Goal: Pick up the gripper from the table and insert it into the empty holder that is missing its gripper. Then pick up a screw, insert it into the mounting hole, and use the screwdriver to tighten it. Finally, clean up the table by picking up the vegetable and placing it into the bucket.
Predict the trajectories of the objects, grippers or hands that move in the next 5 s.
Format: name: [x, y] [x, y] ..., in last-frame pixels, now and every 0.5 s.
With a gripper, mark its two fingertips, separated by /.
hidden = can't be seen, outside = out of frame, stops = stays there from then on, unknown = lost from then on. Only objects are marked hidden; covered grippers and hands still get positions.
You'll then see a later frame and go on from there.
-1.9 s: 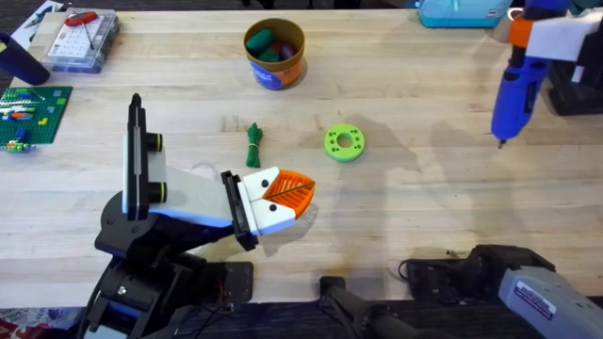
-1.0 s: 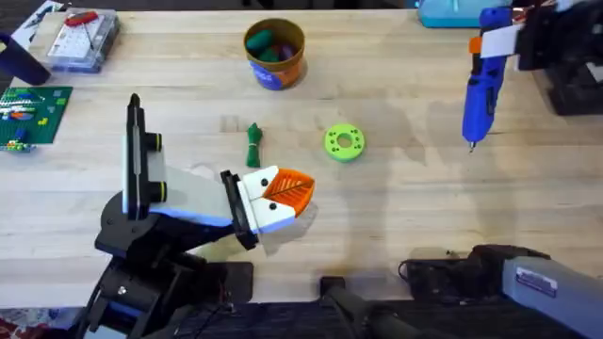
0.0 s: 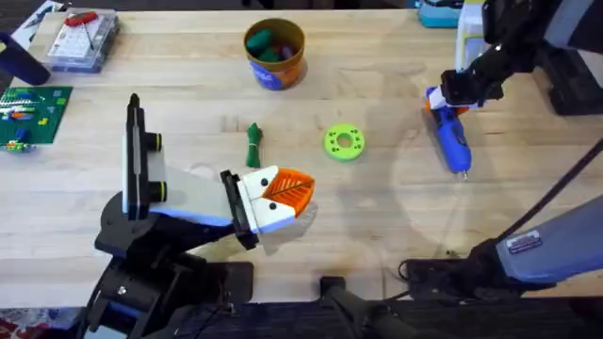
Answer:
robot's right gripper: [442, 110]/[445, 110] [427, 111]/[462, 108] [443, 89]/[489, 84] [465, 85]/[519, 74] [449, 105]/[496, 94] [431, 118]/[469, 106] [424, 124]/[460, 113] [445, 122]/[445, 122] [447, 121]/[447, 121] [485, 53]/[485, 53] outside

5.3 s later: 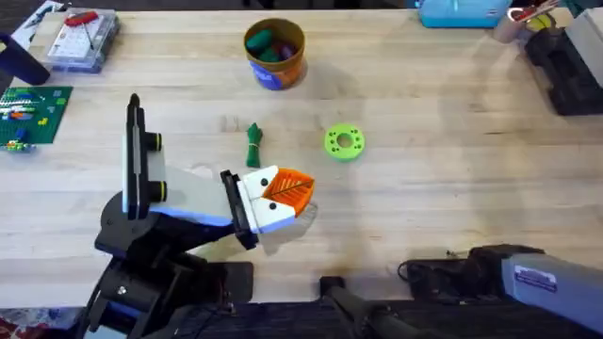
blue electric screwdriver: hidden hidden hidden [366, 6] [318, 17] [301, 19] [278, 20] [254, 21] [249, 33] [244, 45] [238, 54]

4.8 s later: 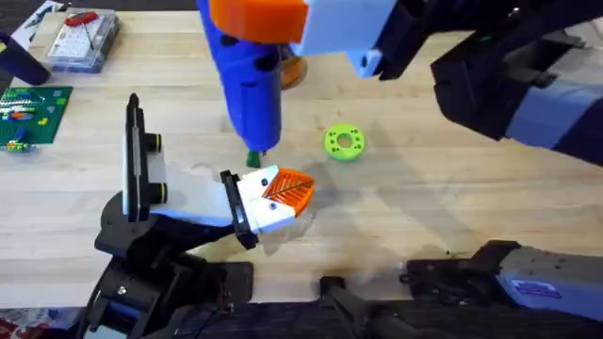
blue electric screwdriver: [240, 52] [236, 58] [240, 68] [239, 73] [236, 75] [230, 79] [234, 87] [237, 88] stops
robot's right gripper: outside [192, 7]/[192, 7] [209, 40]/[209, 40] [212, 64]/[212, 64] [212, 69]/[212, 69] [204, 71]/[204, 71] [212, 84]/[212, 84] [214, 87]/[214, 87] stops

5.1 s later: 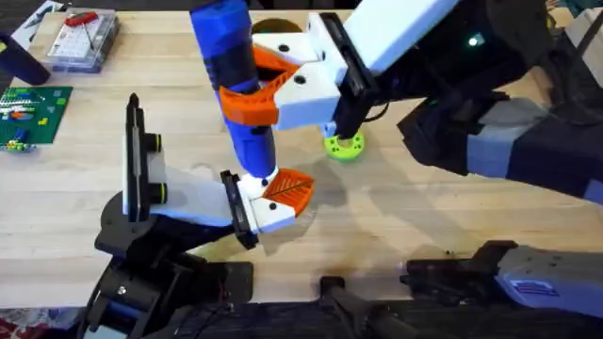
blue electric screwdriver: [239, 89] [237, 89] [236, 91] [236, 91] [237, 92] [237, 95] [238, 98] [239, 99] stops
robot's right gripper: [217, 87]/[217, 87] [215, 89]/[215, 89] [214, 91]/[214, 91] [215, 92]/[215, 92] [215, 92]/[215, 92] [216, 99]/[216, 99] [218, 107]/[218, 107] [219, 110]/[219, 110] [220, 112]/[220, 112] stops

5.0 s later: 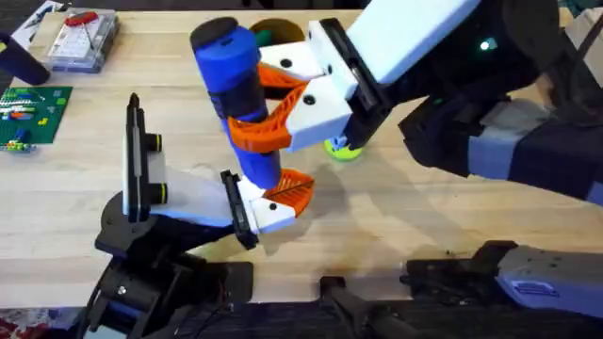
blue electric screwdriver: [241, 104] [239, 97] [237, 94] [237, 97] [239, 100] [243, 106] [250, 96] [236, 93] [238, 105] [241, 111] [236, 42]
robot's right gripper: [222, 115]/[222, 115] [218, 101]/[218, 101] [217, 98]/[217, 98] [217, 99]/[217, 99] [220, 108]/[220, 108] [224, 116]/[224, 116] [230, 98]/[230, 98] [215, 94]/[215, 94] [219, 118]/[219, 118] [221, 125]/[221, 125] outside

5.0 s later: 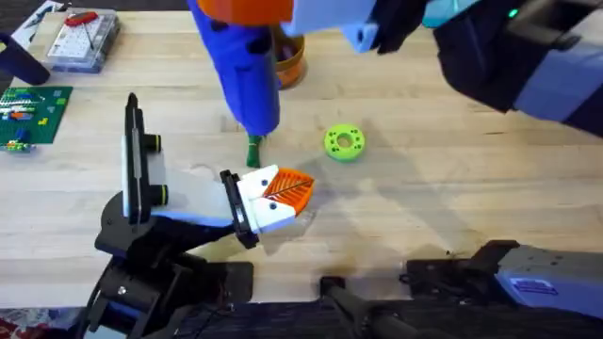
blue electric screwdriver: [236, 42] [241, 55] [337, 11] [394, 41] [413, 77] [413, 87] stops
robot's left gripper: [317, 184]/[317, 184] [317, 183]/[317, 183] [316, 182]/[316, 182] [312, 173]/[312, 173] [310, 170]/[310, 170] [310, 169]/[310, 169] [292, 145]/[323, 184] [249, 134]/[292, 154] [216, 109]/[262, 116] stops
robot's right gripper: outside [211, 20]/[211, 20] outside [383, 39]/[383, 39] [395, 77]/[395, 77] [399, 97]/[400, 74] [404, 66]/[431, 27] [407, 22]/outside [434, 57]/[504, 37] [434, 77]/[501, 58] [434, 77]/[501, 58]

